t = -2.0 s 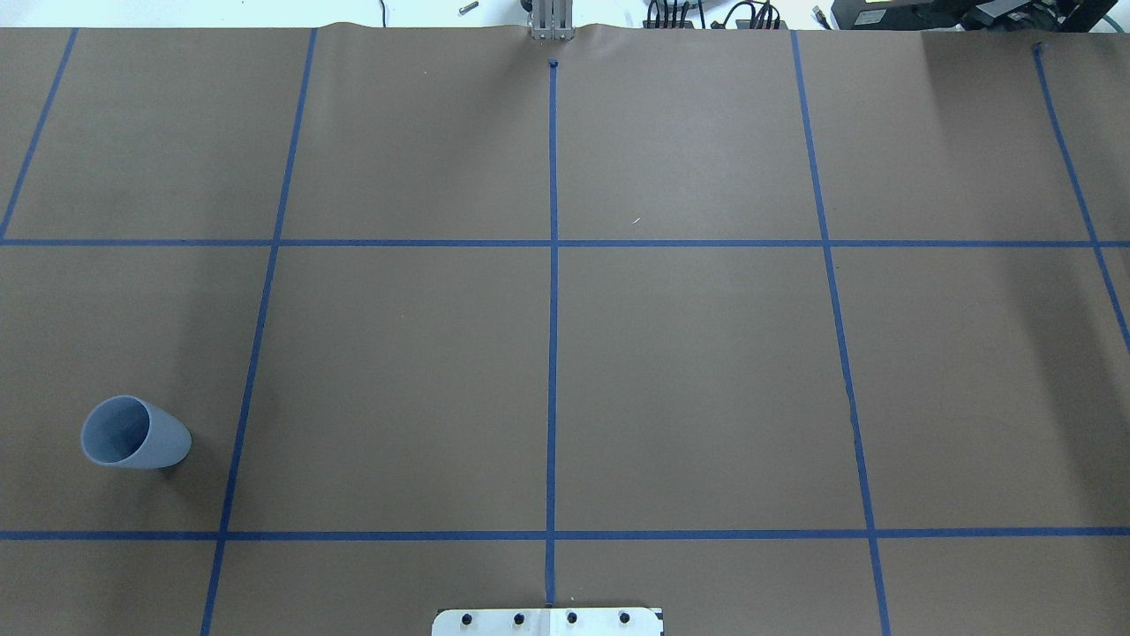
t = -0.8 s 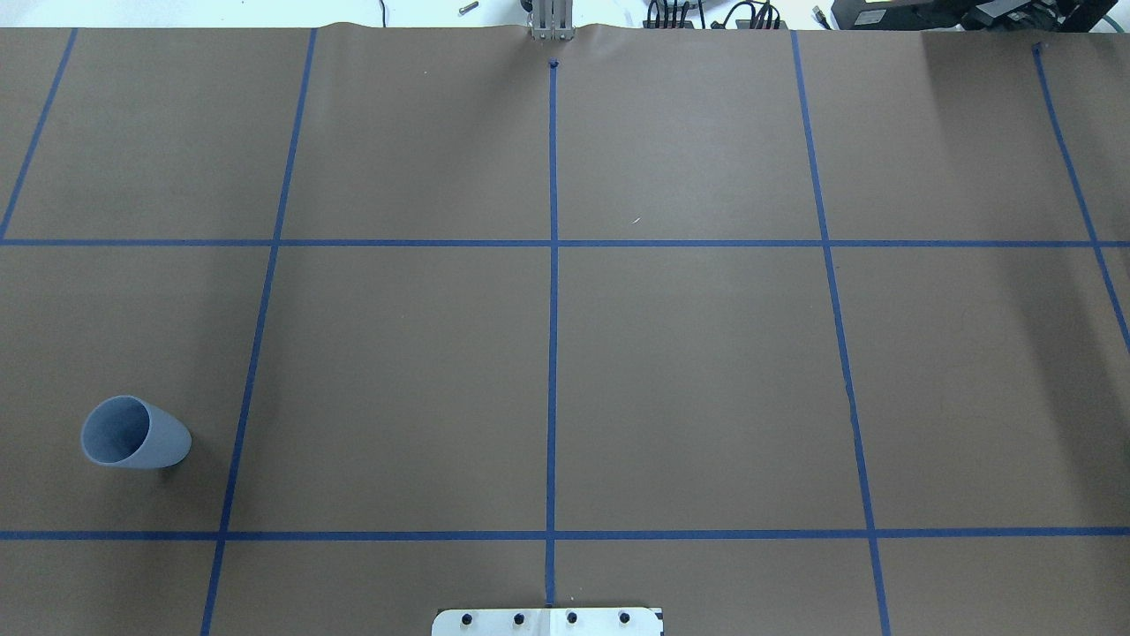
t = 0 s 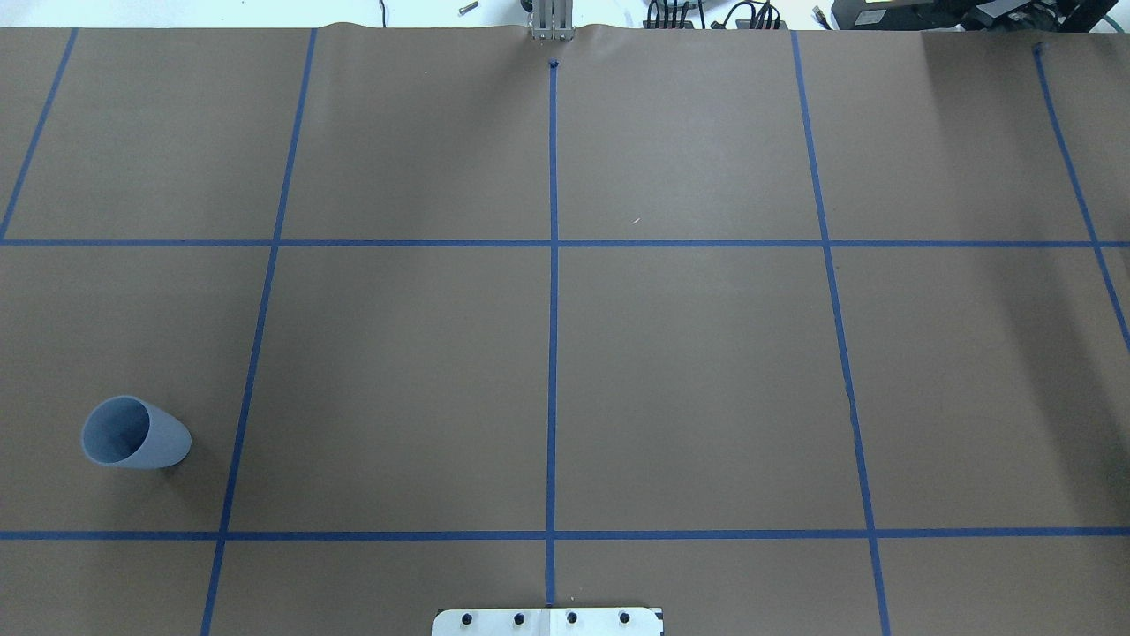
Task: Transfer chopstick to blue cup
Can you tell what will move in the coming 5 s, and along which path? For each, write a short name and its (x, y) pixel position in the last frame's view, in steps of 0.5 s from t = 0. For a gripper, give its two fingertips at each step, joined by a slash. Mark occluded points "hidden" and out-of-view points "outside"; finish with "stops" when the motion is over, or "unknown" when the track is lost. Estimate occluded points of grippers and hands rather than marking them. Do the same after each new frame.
blue cup: (134, 433) (134, 433) (134, 433) (134, 433) (134, 433) (134, 433) (152, 424) (221, 377) (338, 299) (473, 219) (537, 234)
robot's left gripper: outside (44, 340)/(114, 319) (21, 415)/(88, 397) (28, 435)/(95, 419) (46, 440)/(112, 426) (69, 443)/(123, 431) (118, 431)/(121, 430) (163, 403)/(166, 401) (310, 295)/(313, 293) (440, 231)/(443, 230) (508, 243)/(511, 242)

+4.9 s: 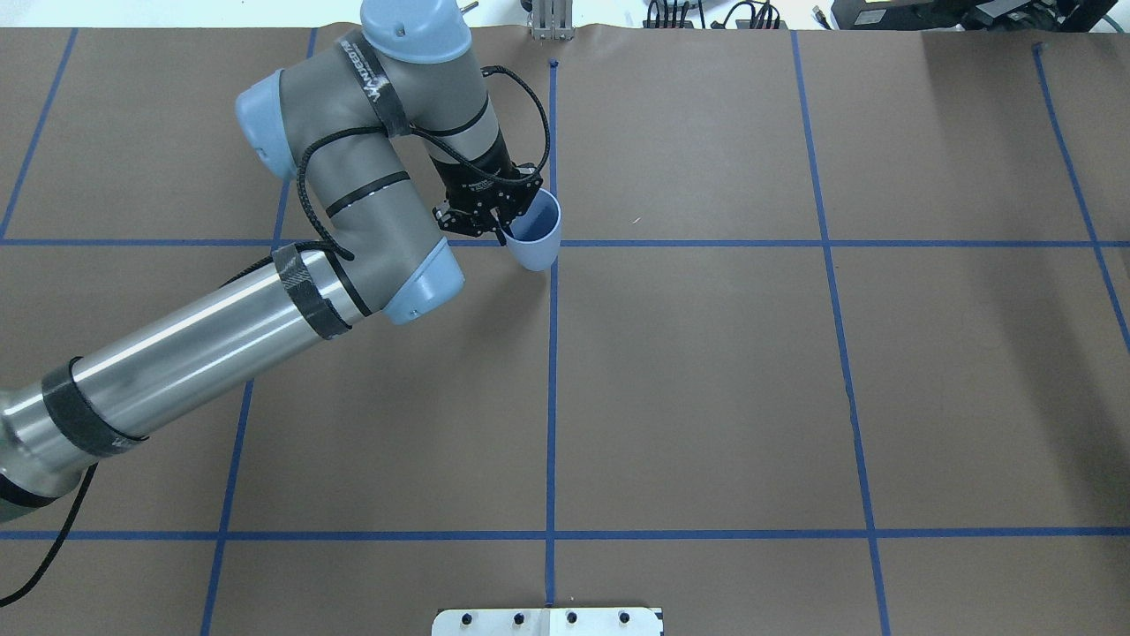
blue cup: (533, 230) (551, 255) stops
robot's left gripper: (502, 239)/(505, 238) (522, 263)/(525, 262) (508, 261)/(552, 242) (462, 214)/(529, 183) (448, 213)/(515, 181) (438, 208)/(506, 176) (423, 205)/(491, 175) (415, 209)/(483, 179) (412, 210)/(480, 180) (404, 214)/(473, 183) (401, 216)/(470, 186)

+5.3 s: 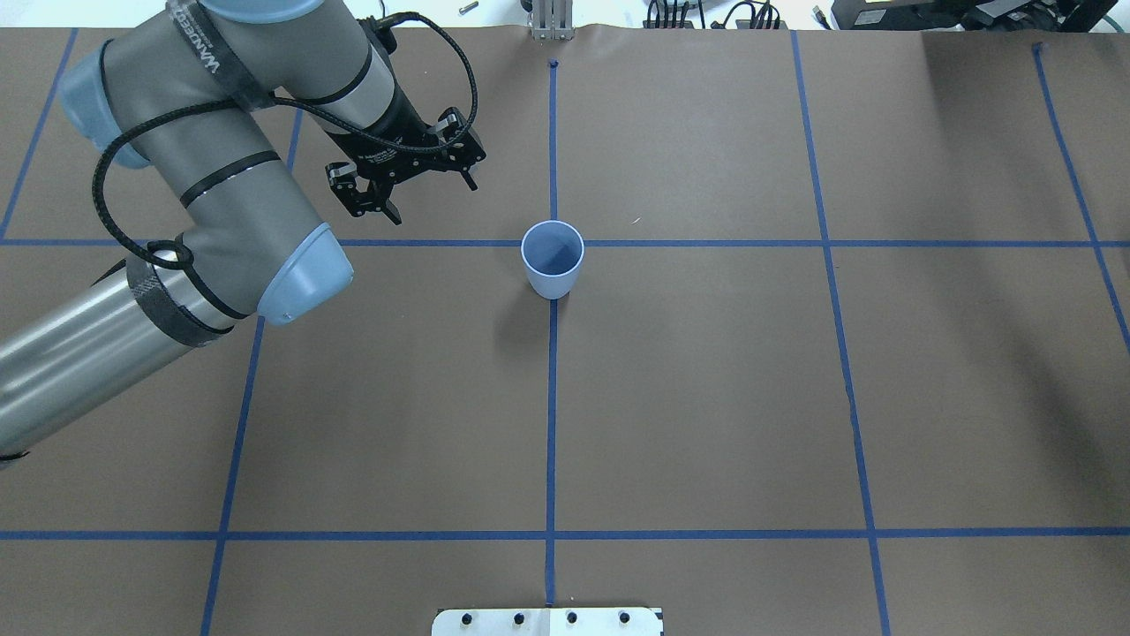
robot's left gripper: (401, 216)/(470, 186) (402, 216)/(471, 185) (402, 216)/(471, 185) (398, 218)/(468, 187) (396, 219)/(465, 189) (395, 219)/(465, 189) (396, 219)/(465, 189) (394, 221)/(463, 190) (383, 229)/(451, 199) (375, 233)/(444, 204) (361, 239)/(429, 213)

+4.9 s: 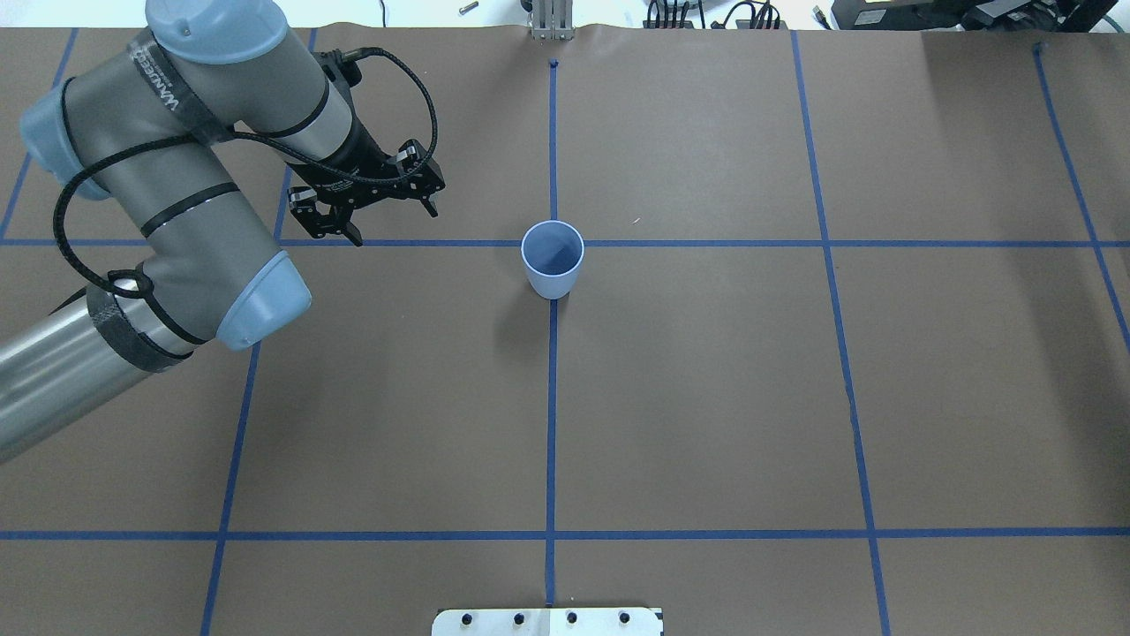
robot's left gripper: (363, 238)/(431, 212) (359, 240)/(427, 215) (359, 240)/(427, 215) (356, 241)/(424, 216) (355, 242)/(423, 217) (351, 242)/(419, 217) (350, 240)/(418, 215) (341, 244)/(408, 219) stops

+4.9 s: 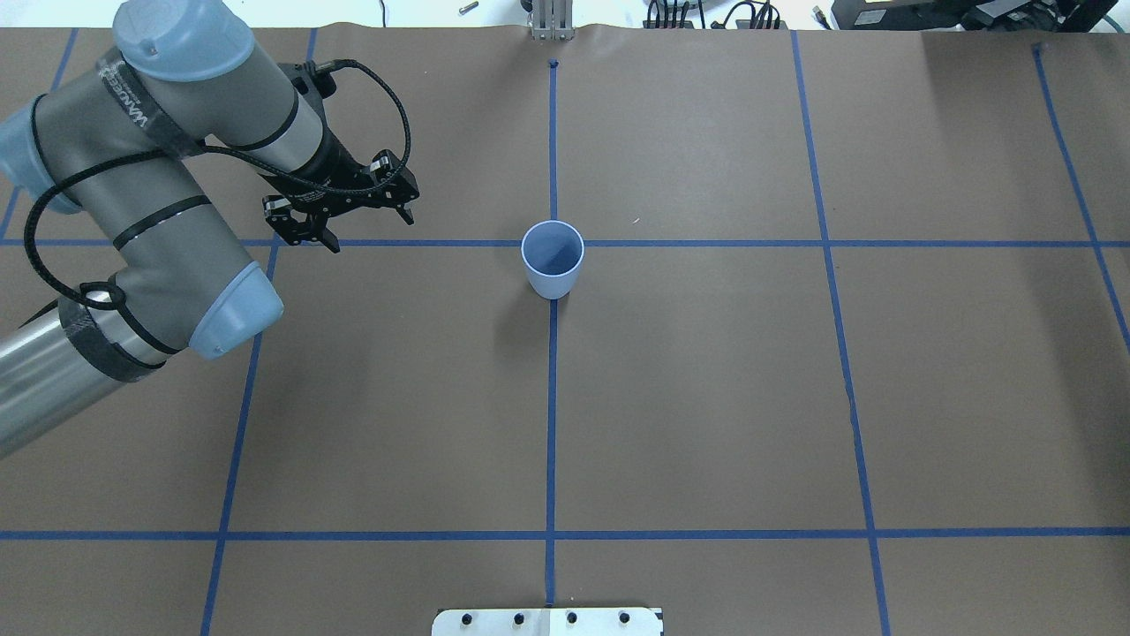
pink chopstick: hidden hidden hidden hidden hidden (960, 113) (740, 149) (651, 157) (592, 159) (550, 167) (546, 186)
robot's left gripper: (340, 244)/(407, 220) (341, 245)/(408, 220) (341, 245)/(409, 220) (342, 245)/(409, 220) (340, 243)/(408, 218) (329, 229)/(396, 203) (236, 198)/(304, 176) (86, 187)/(156, 178) (27, 187)/(97, 182) stops
robot's right gripper: outside outside outside outside outside (987, 23)/(995, 19) (734, 68)/(744, 66) (625, 86)/(634, 84) (553, 82)/(562, 80) (531, 114)/(540, 112) (526, 150)/(536, 147)

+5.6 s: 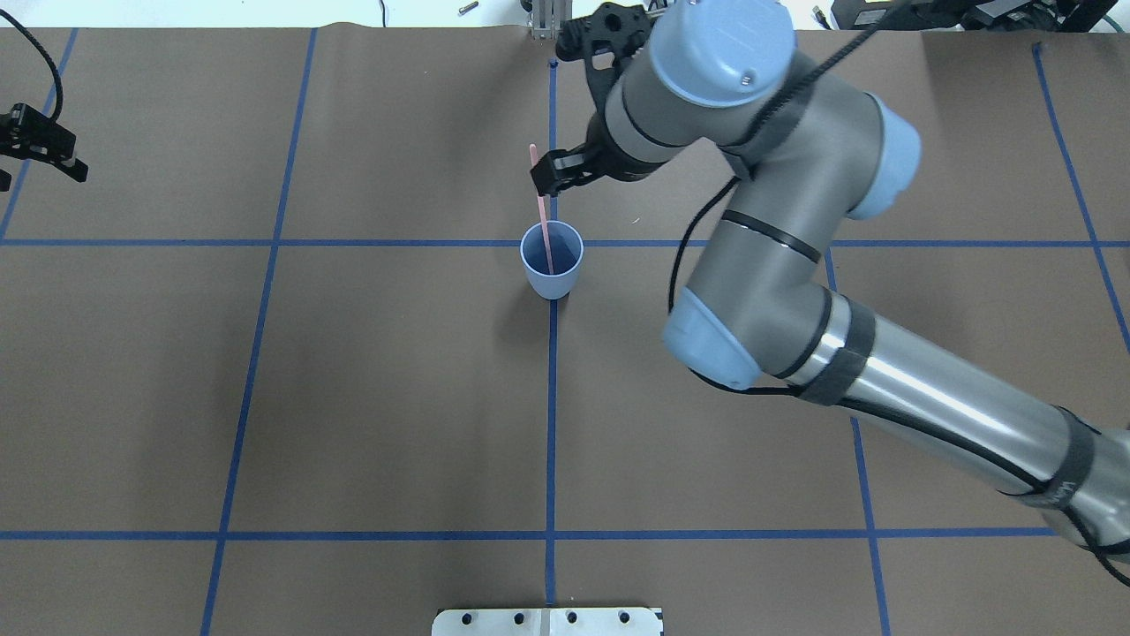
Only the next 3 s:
robot's left gripper: (11, 184)/(82, 177) outside/(19, 154) outside outside outside outside outside
robot's right gripper: (552, 182)/(616, 164) (757, 169)/(830, 160) (984, 193)/(1064, 191) outside outside outside outside

